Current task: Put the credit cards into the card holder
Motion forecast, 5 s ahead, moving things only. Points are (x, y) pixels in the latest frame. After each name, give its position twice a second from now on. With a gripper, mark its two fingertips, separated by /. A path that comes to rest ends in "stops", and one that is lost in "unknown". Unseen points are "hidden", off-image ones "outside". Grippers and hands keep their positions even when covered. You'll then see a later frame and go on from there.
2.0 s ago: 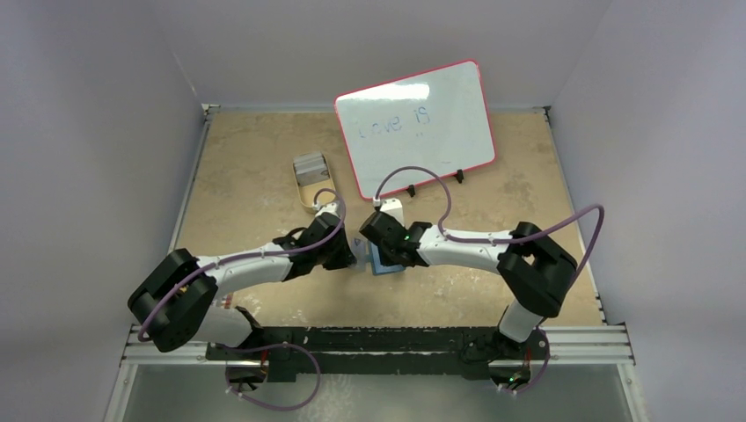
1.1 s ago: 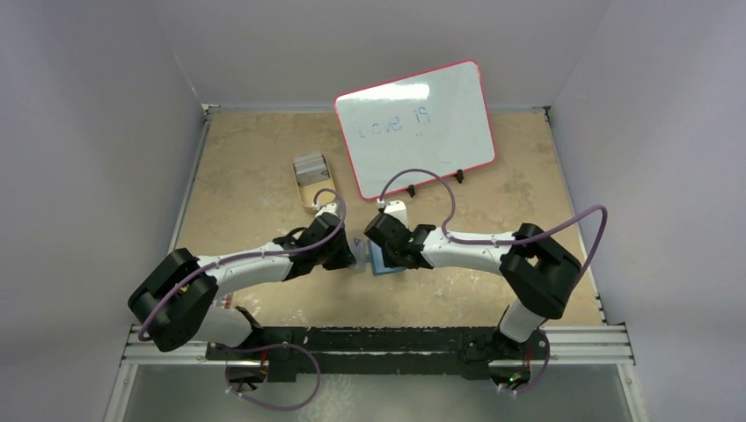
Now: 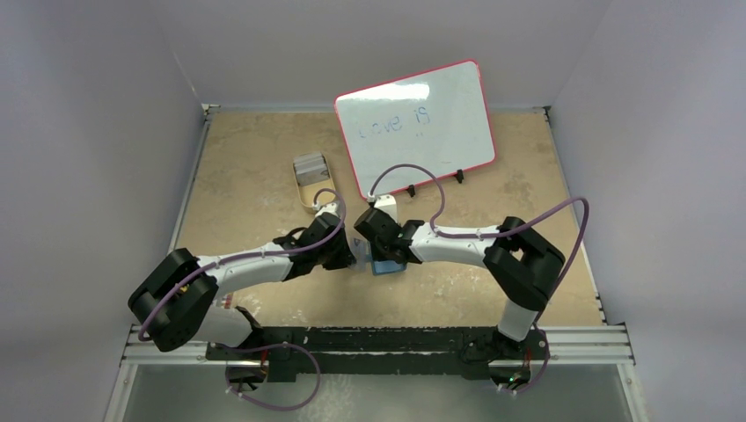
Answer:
robot's right gripper: (381, 249)/(381, 249) (385, 250)/(385, 250) (394, 250)/(394, 250) (404, 248)/(404, 248) (417, 240)/(417, 240) (409, 226)/(414, 225) (368, 246)/(387, 243) (376, 250)/(397, 247) (382, 246)/(400, 244) (393, 247)/(412, 245) (401, 245)/(421, 243)

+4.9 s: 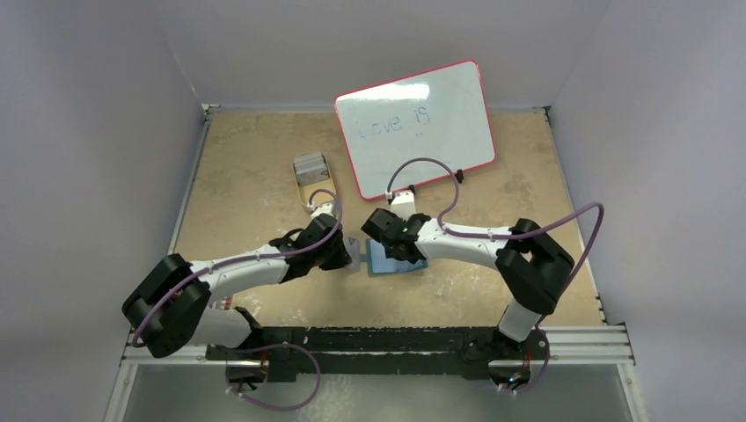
silver credit card: (352, 253) (352, 253) (350, 251) (343, 248) (361, 247) (381, 246) (383, 246) (385, 246) (389, 250) stops
robot's left gripper: (348, 259)/(349, 259) (347, 259)/(349, 259) (346, 257)/(347, 257) (342, 255)/(343, 254) (366, 243)/(367, 242) (379, 252)/(380, 252) (376, 256)/(377, 256) (383, 252)/(384, 251) (388, 255)/(389, 255) (386, 257)/(387, 256) (392, 254)/(393, 253)
robot's right gripper: (400, 246)/(419, 243) (402, 243)/(421, 240) (399, 243)/(408, 242) (404, 246)/(404, 246) (400, 246)/(400, 246) (413, 242)/(416, 242) (416, 241)/(427, 241) (421, 247)/(428, 247) (417, 246)/(422, 247) stops

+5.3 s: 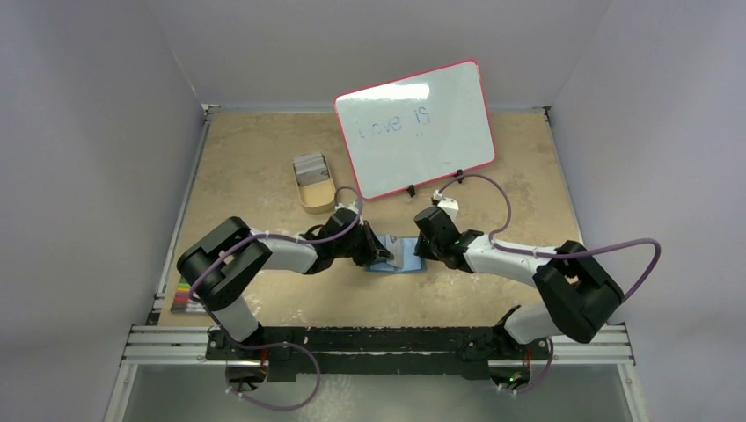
blue card holder: (395, 254) (394, 255) (393, 255) (393, 255) (392, 255) (389, 256) (387, 257) (384, 258) (381, 260) (375, 257) (371, 255)
silver credit card: (393, 252) (391, 250) (389, 251) (389, 252) (391, 252) (389, 253) (388, 255) (387, 257) (384, 258) (380, 257) (378, 255)
robot's left gripper: (392, 256)/(393, 256) (385, 253)/(386, 253) (387, 257)/(388, 257) (387, 258)/(388, 258) (390, 257)/(391, 256) (386, 259)/(388, 258) (386, 262)/(388, 262) (383, 265)/(388, 263) (373, 261)/(383, 258) (372, 254)/(382, 252) (365, 252)/(378, 250)
robot's right gripper: (417, 247)/(421, 248) (416, 249)/(420, 250) (416, 249)/(420, 250) (415, 250)/(420, 251) (413, 250)/(418, 251) (410, 251)/(414, 252) (410, 251)/(414, 253) (409, 250)/(413, 252) (406, 254)/(411, 255) (401, 250)/(405, 251) (398, 246)/(401, 246)

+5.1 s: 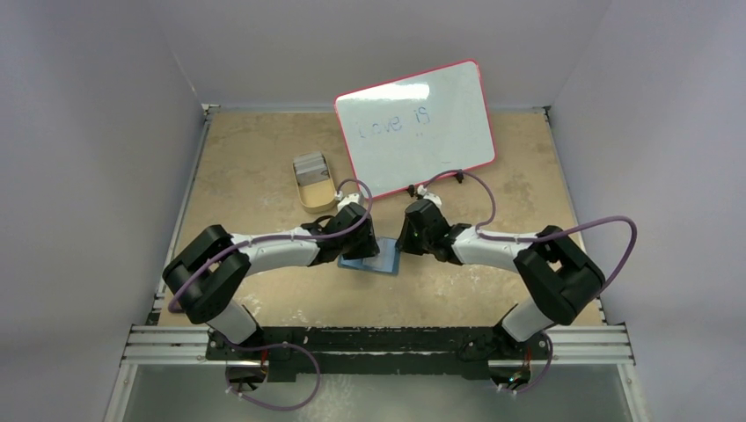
robot's left gripper: (365, 251)/(378, 249) (368, 248)/(381, 246) (368, 248)/(381, 246) (380, 248)/(392, 246) (356, 219)/(373, 219) (301, 173)/(320, 180) (303, 173)/(317, 186) (301, 166)/(314, 181) (303, 164)/(310, 172) stops
robot's right gripper: (397, 244)/(400, 245) (399, 240)/(403, 241) (398, 240)/(402, 240) (398, 241)/(402, 241) (401, 240)/(406, 241) (402, 226)/(410, 227) (398, 227)/(406, 227) stops

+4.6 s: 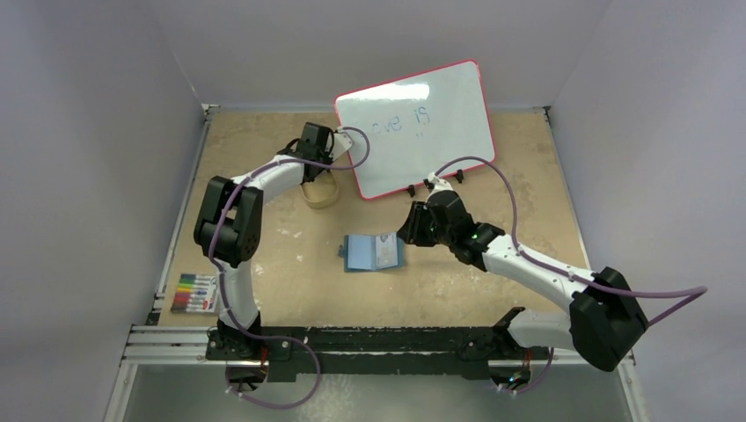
silver credit card: hidden hidden hidden hidden (323, 167) (356, 193) (365, 198) (371, 210) (378, 226) (379, 243) (384, 248)
robot's left gripper: (304, 164)/(309, 169) (305, 165)/(307, 168) (306, 168)/(307, 169) (307, 164)/(308, 165) (320, 165)/(322, 166) (353, 194)/(354, 194) (360, 202)/(360, 202) (355, 218)/(360, 212) (329, 238)/(345, 233) (328, 255)/(346, 252) (334, 254)/(341, 253)
robot's right gripper: (399, 233)/(406, 233) (399, 232)/(407, 232) (399, 228)/(407, 228) (399, 226)/(407, 227) (384, 221)/(390, 221) (381, 197)/(388, 198) (377, 196)/(381, 197) (376, 204)/(376, 204) (385, 224)/(385, 224) (385, 240)/(385, 240) (388, 247)/(388, 247)

